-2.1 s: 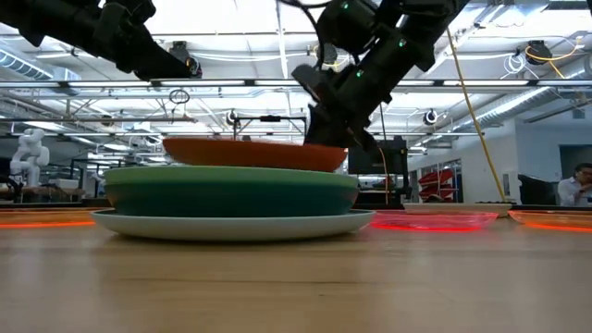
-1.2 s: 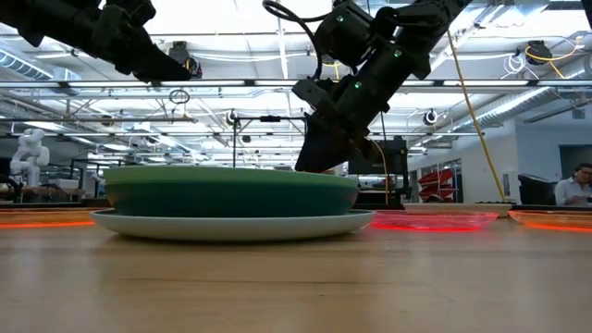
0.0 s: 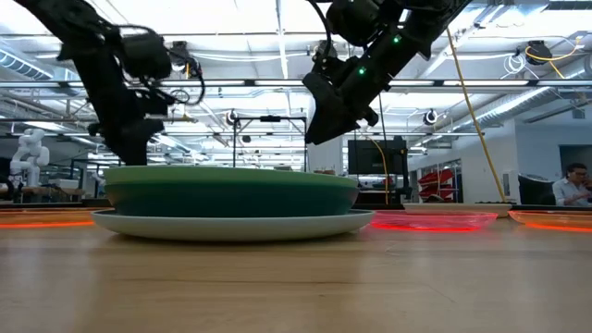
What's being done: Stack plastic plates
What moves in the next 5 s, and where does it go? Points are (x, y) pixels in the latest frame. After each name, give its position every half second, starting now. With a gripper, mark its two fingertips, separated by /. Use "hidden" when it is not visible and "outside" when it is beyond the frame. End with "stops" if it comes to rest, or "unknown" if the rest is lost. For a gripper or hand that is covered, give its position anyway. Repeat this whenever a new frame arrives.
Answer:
black plate: hidden hidden hidden (131, 198) hidden hidden (210, 154) (222, 145) (229, 139) (229, 134) (228, 125)
robot's left gripper: (141, 174)/(146, 175) (153, 196)/(158, 197) (156, 202)/(160, 204) (157, 212)/(160, 215) (161, 210)/(161, 210) (181, 179)/(181, 180) (207, 155)/(206, 155) (216, 147)/(216, 148) (228, 134)/(228, 135) (230, 132)/(230, 132) (234, 127)/(233, 129)
robot's right gripper: (308, 142)/(315, 143) (308, 142)/(315, 143) (308, 142)/(315, 143) (308, 142)/(315, 144) (308, 142)/(316, 144) (307, 142)/(317, 146) (282, 129)/(296, 140) (275, 124)/(288, 136) (274, 119)/(286, 131) (275, 122)/(283, 130) (279, 125)/(281, 127)

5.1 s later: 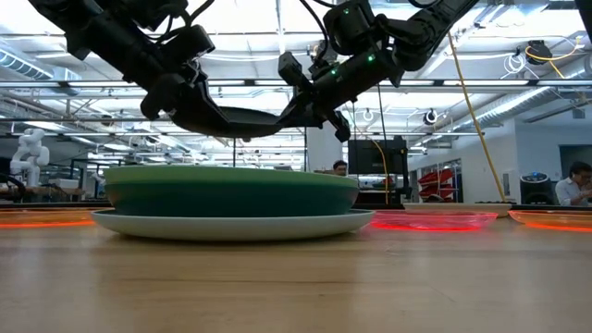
black plate: (228, 123) (232, 124) (243, 115) (276, 141) (265, 153) (262, 163) (259, 174) stops
beige plate: (458, 211) (458, 211) (458, 211) (458, 211) (458, 211) (458, 211) (458, 211) (458, 211) (458, 211) (458, 207) (458, 197)
robot's left gripper: (234, 127)/(234, 128) (238, 118)/(237, 122) (215, 72)/(211, 70) (195, 50)/(189, 45) (195, 51)/(190, 47) (195, 51)/(190, 47) (193, 56)/(188, 52) stops
robot's right gripper: (279, 125)/(281, 127) (283, 133)/(283, 133) (292, 132)/(292, 132) (310, 152)/(310, 153) (307, 149)/(309, 151) (303, 146)/(310, 152) (314, 157)/(322, 162) (356, 169)/(364, 171) (417, 186)/(425, 184) (414, 208)/(422, 204) (417, 212)/(421, 210)

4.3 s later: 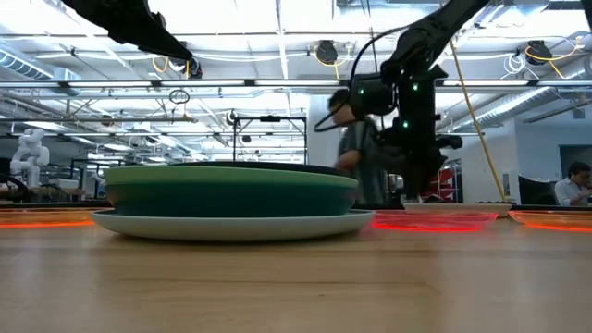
beige plate: (458, 211) (458, 201) (459, 192) (463, 199) (469, 212) (469, 212) (464, 211) (445, 204) (376, 168) (307, 133) hidden
robot's right gripper: (417, 199)/(424, 196) (416, 214)/(423, 210) (419, 210)/(419, 210) (406, 210)/(406, 210) (404, 196)/(404, 196) (416, 198)/(427, 193) (416, 215)/(427, 211) (411, 213)/(412, 213) (351, 158)/(351, 158) (293, 109)/(293, 109) (285, 84)/(284, 86)

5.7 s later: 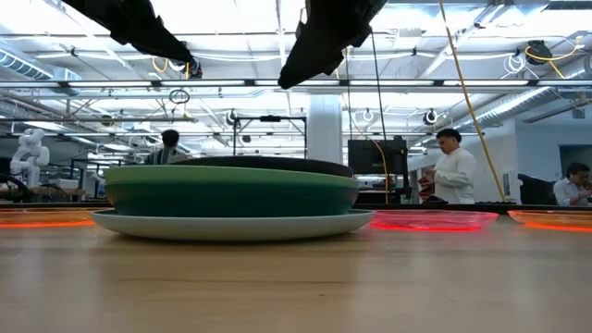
robot's left gripper: (193, 60)/(190, 56) (189, 66)/(187, 61) (173, 94)/(175, 89) (141, 124)/(144, 122) (133, 171)/(133, 173) (129, 204)/(123, 205) (137, 207)/(132, 210) (146, 207)/(138, 210) (149, 197)/(144, 202) (155, 184)/(145, 183) (143, 194)/(131, 192)
robot's right gripper: (283, 76)/(282, 85) (314, 114)/(309, 120) (330, 114)/(328, 117) (353, 131)/(351, 134) stops

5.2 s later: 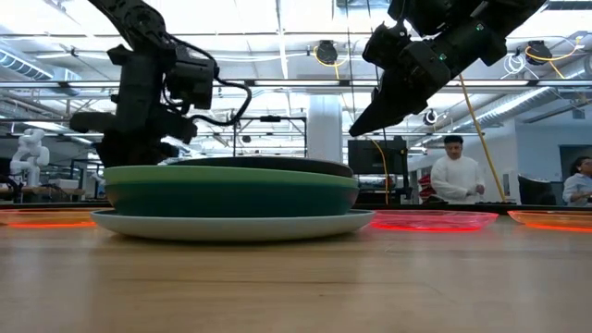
translucent orange plate: (58, 217) (57, 213) (67, 209) (93, 209) (114, 205) (135, 201) (205, 132) (245, 117) (269, 108) hidden hidden
robot's left gripper: (136, 199)/(122, 198) (141, 212)/(127, 212) (146, 213)/(136, 217) (146, 215)/(137, 218) (135, 214)/(134, 214) (156, 187)/(156, 187) (195, 110)/(195, 110) (237, 76)/(237, 76) (247, 120)/(247, 120) (247, 128)/(248, 127) (243, 66)/(242, 64)

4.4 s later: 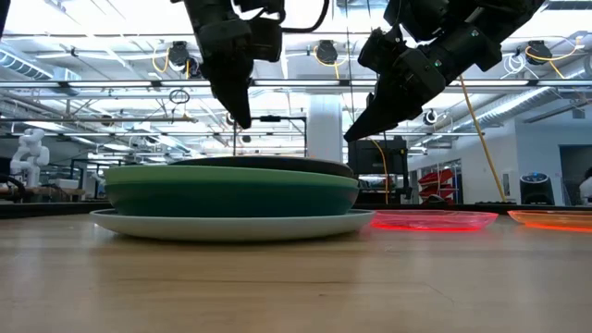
robot's left gripper: (248, 128)/(248, 126) (252, 79)/(251, 77) (231, 21)/(230, 18) outside (168, 16)/(163, 11) (166, 17)/(161, 13) (145, 11)/(142, 5) (141, 22)/(139, 17) stops
robot's right gripper: (346, 135)/(345, 138) (348, 137)/(347, 141) (328, 111)/(331, 117) (313, 74)/(318, 81) (326, 85)/(332, 89) (380, 127)/(388, 130) (379, 151)/(386, 154) (403, 177)/(409, 178) (401, 176)/(404, 176) stops

